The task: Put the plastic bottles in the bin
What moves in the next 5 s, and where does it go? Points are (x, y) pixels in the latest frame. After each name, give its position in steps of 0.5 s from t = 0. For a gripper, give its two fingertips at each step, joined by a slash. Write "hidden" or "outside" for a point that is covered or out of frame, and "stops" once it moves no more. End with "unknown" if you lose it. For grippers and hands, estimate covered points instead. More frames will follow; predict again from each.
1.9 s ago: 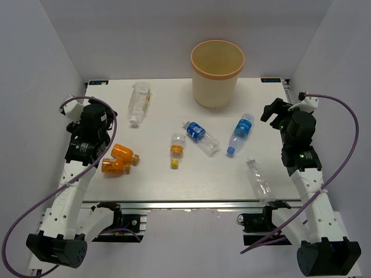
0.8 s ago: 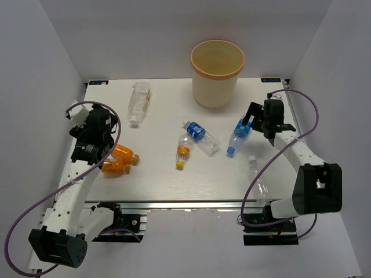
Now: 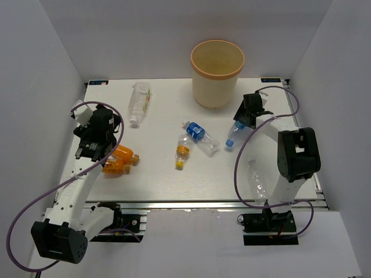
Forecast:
blue-label bottle with blue cap: (239, 128) (260, 72) (224, 39) (212, 64) (218, 72) (221, 77) stops
blue-label bottle with white cap: (202, 138) (202, 138) (202, 138) (202, 138) (202, 138) (202, 136) (201, 124) (214, 69) (217, 56) (212, 72) (212, 72)
robot's left gripper: (95, 132)/(110, 116) (96, 129)/(111, 114) (96, 129)/(111, 114) (96, 129)/(111, 114) (102, 130)/(116, 115) (103, 130)/(117, 116) (102, 131)/(116, 116) (101, 132)/(115, 117) (96, 131)/(111, 116) (104, 123)/(121, 111) (132, 119)/(149, 112)
robot's right gripper: (238, 118)/(248, 123) (259, 62)/(272, 66) (218, 26)/(237, 26) (206, 30)/(227, 23) (200, 116)/(214, 106) (196, 142)/(208, 133) (198, 128)/(207, 123) (202, 82)/(213, 77) (209, 41)/(225, 38) (211, 45)/(228, 41) (235, 125)/(253, 127)

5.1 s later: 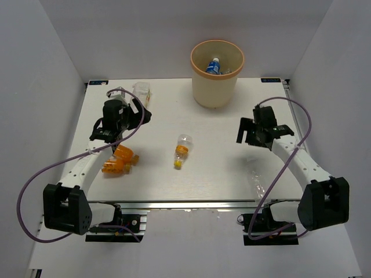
clear unlabelled bottle: (257, 181) (256, 181) (244, 125) (227, 48) (216, 50) (203, 49) (200, 51) stops
small clear bottle with yellow cap: (183, 151) (183, 151) (183, 151) (183, 151) (183, 151) (183, 151) (183, 151) (183, 151) (183, 149) (193, 110) (227, 44)
robot's left gripper: (134, 119)/(150, 113) (131, 121)/(148, 115) (129, 122)/(146, 116) (128, 123)/(144, 115) (120, 127)/(136, 116) (119, 129)/(134, 117) (117, 131)/(132, 118) (113, 136)/(127, 123) (111, 142)/(125, 128) (107, 155)/(120, 139) (103, 164)/(114, 146)
robot's right gripper: (238, 140)/(256, 143) (246, 168)/(263, 172) (236, 149)/(249, 151) (217, 45)/(230, 38) (207, 27)/(224, 22) (211, 57)/(228, 50) (182, 128)/(198, 126) (177, 143)/(194, 143) (174, 148)/(188, 148) (181, 123)/(192, 122) (227, 25)/(241, 29)

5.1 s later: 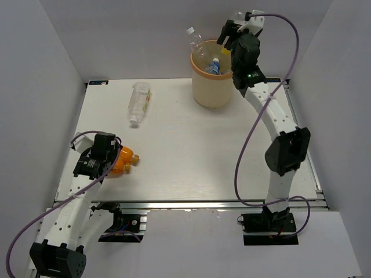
clear unlabelled bottle: (200, 51) (199, 51) (207, 55) stops
orange juice bottle: (115, 167) (115, 167) (115, 167) (117, 170) (119, 172) (120, 171) (123, 139) (156, 126) (164, 119) (167, 116) (186, 89)
robot's left gripper: (103, 165)/(115, 147) (103, 170)/(114, 153) (103, 173)/(112, 156) (104, 173)/(112, 160) (105, 174)/(112, 160) (107, 180)/(115, 167) (108, 136)/(114, 123) (146, 122)/(154, 111) (156, 118)/(164, 108) (151, 119)/(163, 105) (116, 118)/(127, 101)
robot's right gripper: (224, 27)/(241, 31) (216, 45)/(234, 45) (223, 66)/(243, 65) (230, 84)/(248, 84) (233, 82)/(251, 83) (234, 83)/(251, 84) (214, 105)/(226, 96) (177, 135)/(185, 121) (166, 136)/(172, 127) (168, 130)/(173, 124) (195, 110)/(201, 107)

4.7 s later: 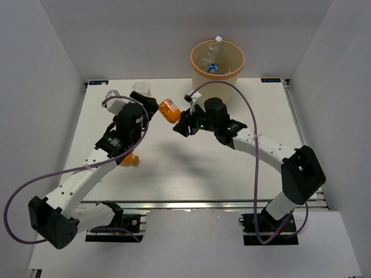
orange juice bottle: (170, 112) (202, 68) (222, 49) (224, 62) stops
orange juice bottle: (125, 155) (125, 155) (125, 155) (125, 155) (125, 155) (130, 150) (154, 136) (171, 125) (183, 110) (210, 71) (226, 52)
robot's left gripper: (141, 114)/(154, 99) (112, 140)/(123, 124) (108, 153)/(119, 136) (114, 155)/(125, 139) (115, 160)/(125, 144) (119, 155)/(125, 145) (149, 135)/(157, 126) (167, 125)/(174, 117) (163, 120)/(178, 108) (130, 110)/(144, 96) (127, 118)/(144, 113)
robot's right gripper: (174, 127)/(180, 122) (210, 83)/(218, 80) (213, 61)/(228, 59) (220, 67)/(238, 64) (223, 103)/(240, 100) (210, 119)/(224, 112) (177, 144)/(185, 130) (172, 141)/(180, 130) (176, 131)/(182, 125) (214, 74)/(222, 72) (220, 60)/(238, 56)

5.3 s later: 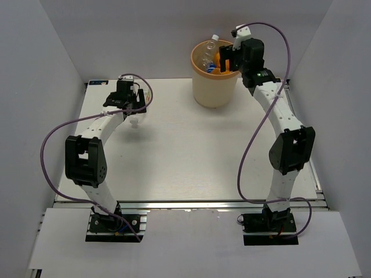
large clear bottle with apple label: (139, 104) (139, 104) (140, 104) (144, 101) (168, 89) (189, 85) (191, 83) (189, 84) (190, 80) (196, 65) (202, 50)
robot's left gripper: (123, 111)/(141, 109) (124, 123)/(141, 122) (131, 121)/(141, 121) (138, 119)/(146, 119) (162, 107)/(167, 107) (181, 115)/(184, 115) (184, 115)/(186, 116) (185, 118)/(187, 119) (185, 118)/(187, 118) (185, 110)/(188, 110) (191, 71)/(198, 71)
robot's right gripper: (221, 60)/(239, 55) (228, 68)/(248, 61) (232, 72)/(252, 66) (238, 80)/(259, 74) (219, 101)/(235, 96) (210, 108)/(218, 103) (200, 105)/(203, 101) (193, 97)/(195, 91) (189, 96)/(193, 91) (190, 102)/(197, 96) (239, 84)/(254, 84)

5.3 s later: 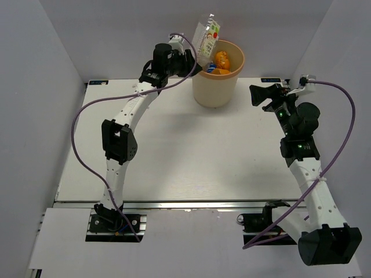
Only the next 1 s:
large clear bottle with apple label: (205, 42) (213, 38) (222, 49)
robot's left gripper: (195, 68)/(202, 68) (203, 62)/(210, 63) (204, 62)/(218, 66)
robot's right gripper: (251, 85)/(267, 88) (253, 92)/(269, 95) (251, 94)/(266, 97)

